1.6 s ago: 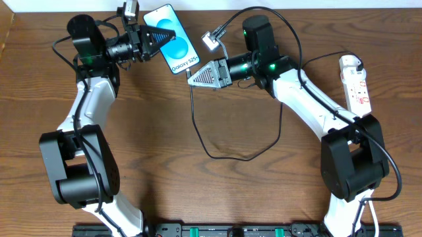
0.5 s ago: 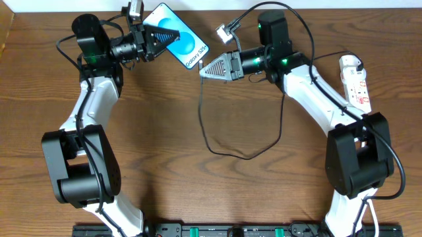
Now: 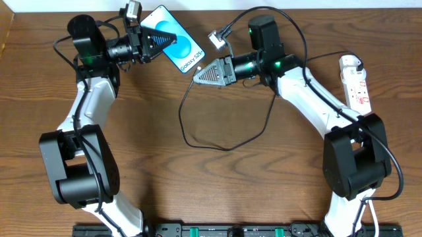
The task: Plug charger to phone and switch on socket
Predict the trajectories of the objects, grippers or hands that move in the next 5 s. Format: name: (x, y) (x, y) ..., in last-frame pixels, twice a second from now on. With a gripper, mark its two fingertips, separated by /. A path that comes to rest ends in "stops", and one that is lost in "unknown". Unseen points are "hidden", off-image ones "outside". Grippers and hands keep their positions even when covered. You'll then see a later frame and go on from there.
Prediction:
blue-screen Galaxy phone: (173, 39) (174, 42) (179, 45) (182, 46) (193, 56) (207, 69) (205, 71) (198, 72) (193, 70) (169, 61) (151, 55)
black charger cable: (264, 130) (282, 133) (295, 135) stops
robot's left gripper: (176, 38)/(176, 38) (176, 42)/(176, 42) (182, 44)/(182, 44) (183, 44)/(183, 44) (212, 57)/(212, 57) (214, 70)/(214, 70) (210, 68)/(210, 68) (207, 67)/(207, 67) (206, 63)/(206, 63) (175, 48)/(175, 48) (159, 46)/(159, 45)
robot's right gripper: (195, 79)/(195, 79) (228, 97)/(228, 97) (241, 107)/(241, 107) (233, 81)/(244, 82) (226, 61)/(234, 59) (219, 71)/(226, 69) (214, 72)/(221, 69) (207, 71)/(214, 69) (203, 72)/(211, 70) (212, 84)/(225, 83) (230, 105)/(243, 107)

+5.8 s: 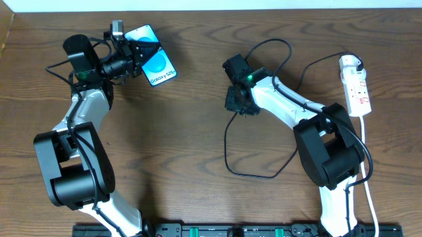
blue-screen Galaxy phone: (151, 55) (151, 55) (147, 45) (149, 40) (156, 40) (156, 40) (155, 40) (154, 39) (156, 38) (158, 36) (161, 41)
black charger cable: (296, 135) (297, 135) (290, 134) (282, 134) (277, 134) (275, 134) (275, 134) (274, 134) stops
robot's left gripper: (160, 46)/(159, 45) (160, 46)/(160, 45) (155, 31)/(155, 31) (156, 28)/(155, 27) (167, 29)/(167, 28) (167, 30)/(167, 29) (167, 30)/(167, 29) (165, 29)/(165, 29) (168, 28)/(168, 28) (171, 29)/(171, 28) (177, 34)/(176, 33)
robot's right gripper: (229, 109)/(240, 112) (217, 105)/(217, 105) (201, 84)/(201, 84) (180, 89)/(180, 89) (178, 85)/(178, 85) (177, 83)/(177, 83) (176, 81)/(176, 81) (175, 78)/(175, 78) (175, 77)/(175, 77) (175, 75)/(175, 75) (177, 67)/(179, 67)

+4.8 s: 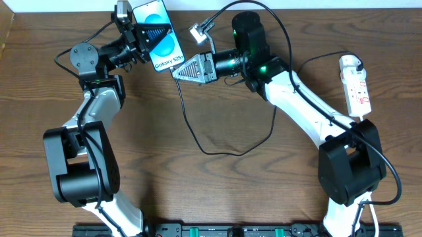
blue-screen Galaxy phone: (159, 35) (164, 50) (187, 76) (193, 94) (195, 104) (200, 93) (201, 105) stops
black charger cable: (271, 134) (270, 134) (279, 134) (286, 135) (292, 135) stops
robot's left gripper: (172, 29)/(172, 28) (177, 44)/(177, 44) (199, 70)/(199, 69) (209, 96)/(209, 96) (203, 107)/(203, 106) (208, 92)/(209, 92) (209, 106)/(210, 105) (208, 106)/(217, 101) (204, 106)/(216, 100) (193, 104)/(209, 98) (176, 102)/(193, 98)
robot's right gripper: (175, 72)/(175, 72) (200, 51)/(205, 54) (235, 72)/(250, 76) (241, 77)/(257, 80) (239, 79)/(256, 81) stops

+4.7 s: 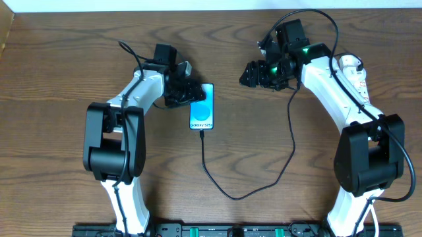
robot's left gripper: (188, 103)/(204, 98) (167, 103)/(185, 99) (140, 76)/(161, 70) (123, 69)/(158, 61) stops
robot's right gripper: (241, 81)/(258, 84) (241, 81)/(258, 84) (251, 83)/(257, 84) (338, 63)/(338, 63) (389, 71)/(389, 71) (387, 81)/(387, 81) (377, 85)/(377, 85) (368, 80)/(368, 80) (367, 79)/(367, 79) (363, 82)/(363, 82) (363, 83)/(363, 83)

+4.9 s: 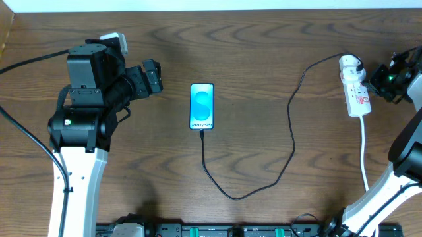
robot's right gripper: (362, 83)/(362, 83) (362, 83)/(362, 83) (361, 84)/(361, 84) (364, 83)/(364, 83) (388, 59)/(388, 59) (321, 95)/(355, 93) (336, 79)/(378, 79) (331, 121)/(370, 120) (320, 134)/(357, 133) stops

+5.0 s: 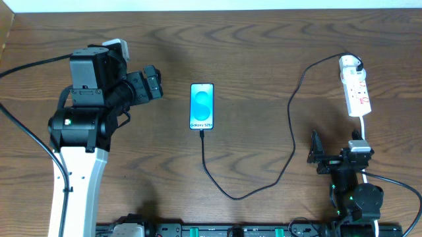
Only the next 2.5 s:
robot's left gripper: (123, 78)/(159, 69) (115, 87)/(153, 85) (121, 123)/(158, 124) (124, 135)/(160, 137) stops

